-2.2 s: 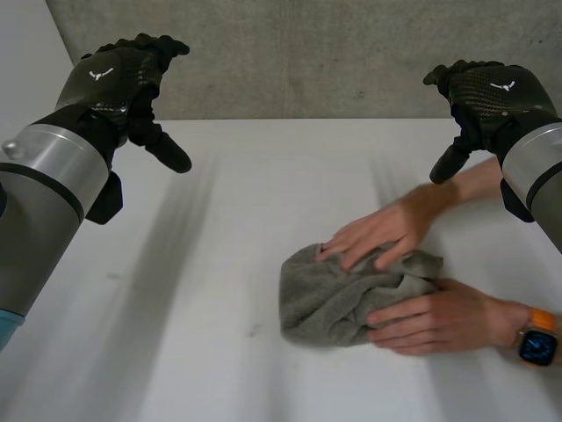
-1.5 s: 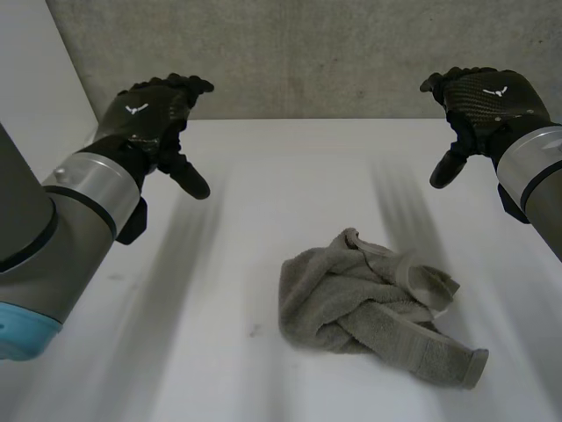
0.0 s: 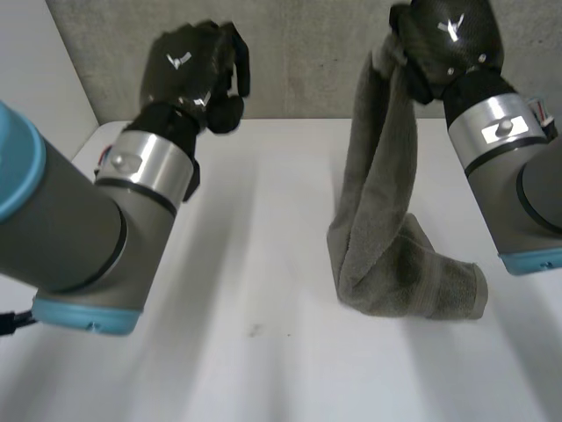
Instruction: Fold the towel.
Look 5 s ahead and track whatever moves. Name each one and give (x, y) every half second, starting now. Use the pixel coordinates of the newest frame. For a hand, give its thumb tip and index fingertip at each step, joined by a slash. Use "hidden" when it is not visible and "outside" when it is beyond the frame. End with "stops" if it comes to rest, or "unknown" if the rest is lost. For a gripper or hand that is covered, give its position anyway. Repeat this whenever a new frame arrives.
grey towel: (391, 215) (390, 202) (394, 185) (374, 179) (302, 175) (281, 208) (283, 89) (291, 160) (299, 231) (294, 240) (290, 248)
left robot hand: (235, 110)/(244, 93) (272, 223)/(282, 168) (316, 235)/(324, 187) (295, 175)/(300, 161) (190, 115)/(200, 96) (213, 173)/(220, 159) (184, 104)/(191, 84) (215, 208)/(226, 176) (246, 312)/(261, 268) (258, 325)/(279, 265) (270, 338)/(297, 262)
right robot hand: (406, 66)/(393, 42) (419, 72)/(403, 47) (439, 62)/(413, 32) (439, 75)/(417, 48) (428, 126)/(414, 106) (393, 158)/(382, 138) (393, 92)/(384, 62) (396, 176)/(385, 133) (400, 260)/(385, 203) (404, 266)/(389, 225) (409, 273)/(392, 246)

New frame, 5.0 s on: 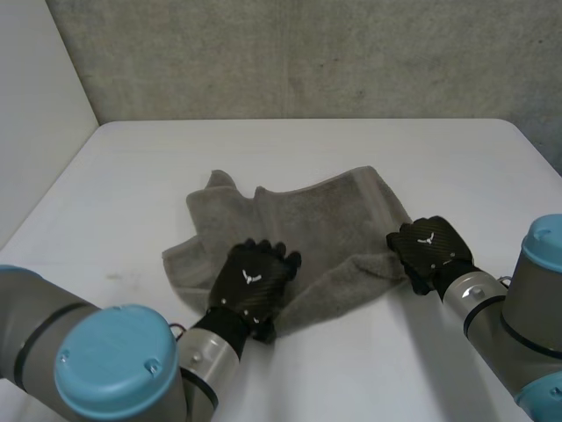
grey towel: (290, 248) (299, 251) (303, 251) (306, 250) (312, 248) (307, 211) (274, 84) (292, 193) (294, 209) stops
left robot hand: (270, 338)/(297, 262) (223, 291)/(244, 222) (189, 307)/(208, 267) (177, 269)/(190, 244) (145, 209)/(156, 190) (117, 137)/(126, 122) (117, 68)/(125, 54) (152, 232)/(160, 218) (153, 256)/(161, 242) stops
right robot hand: (409, 273)/(392, 246) (428, 263)/(410, 236) (434, 262)/(416, 236) (441, 236)/(424, 211) (456, 185)/(438, 163) (464, 125)/(447, 105) (440, 75)/(428, 55) (416, 229)/(397, 207) (429, 264)/(415, 244) (427, 265)/(414, 246) (422, 256)/(411, 236)

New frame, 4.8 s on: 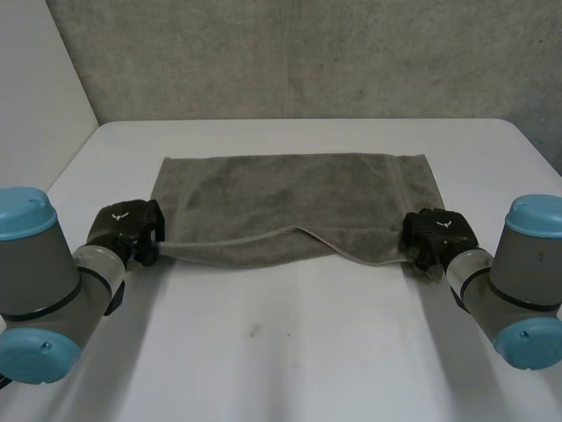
grey towel: (294, 209) (297, 220) (304, 249) (308, 266) (304, 260) (301, 253) (303, 250) (360, 257) (328, 261) (308, 259) (298, 256)
left robot hand: (152, 257)/(160, 242) (135, 272)/(146, 255) (122, 280)/(137, 261) (145, 257)/(158, 231) (156, 252)/(165, 203) (166, 247)/(172, 175) (173, 248)/(177, 162) (174, 251)/(177, 164) (176, 254)/(181, 166) (178, 254)/(183, 165) (180, 253)/(185, 163)
right robot hand: (421, 263)/(407, 244) (454, 262)/(441, 241) (501, 263)/(481, 239) (496, 247)/(476, 221) (491, 260)/(472, 230) (486, 273)/(468, 238) (494, 271)/(478, 239) (442, 201)/(425, 174) (307, 251)/(279, 203) (277, 263)/(249, 218) (277, 257)/(252, 224)

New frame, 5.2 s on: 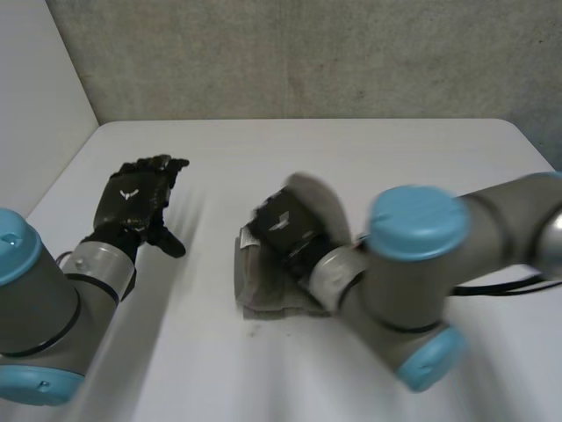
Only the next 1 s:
left robot hand: (181, 253)/(186, 163) (200, 221)/(202, 124) (249, 295)/(252, 221)
right robot hand: (277, 255)/(254, 227) (294, 255)/(264, 196) (335, 297)/(317, 229)

